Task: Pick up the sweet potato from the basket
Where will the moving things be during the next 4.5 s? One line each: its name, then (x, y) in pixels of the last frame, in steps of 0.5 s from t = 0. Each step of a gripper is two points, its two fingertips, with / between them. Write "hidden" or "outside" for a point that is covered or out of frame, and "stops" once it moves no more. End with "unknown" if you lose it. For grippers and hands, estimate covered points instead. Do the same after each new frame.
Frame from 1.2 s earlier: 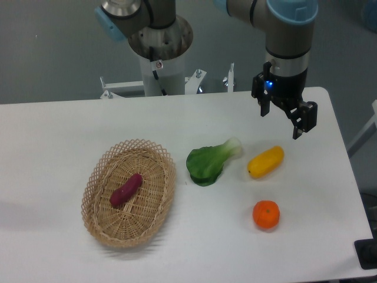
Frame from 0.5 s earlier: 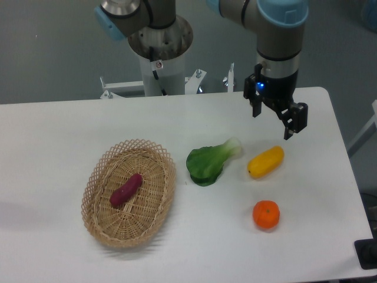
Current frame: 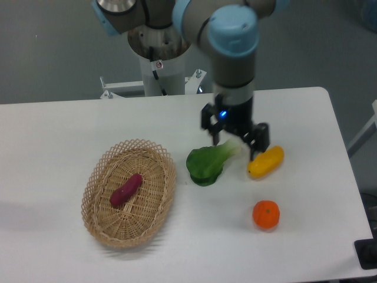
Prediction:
purple sweet potato: (126, 190) (126, 190) (126, 190) (126, 190) (126, 190) (139, 188) (194, 173) (248, 154) (291, 131) (294, 127)
gripper: (251, 156)/(216, 143) (190, 189)/(158, 177) (153, 189)/(127, 173) (143, 192)/(119, 175) (138, 192)/(125, 183) (136, 190)/(130, 186) (173, 185)/(168, 180) (256, 154)/(250, 149) (308, 126)/(301, 121) (306, 127)/(300, 122)

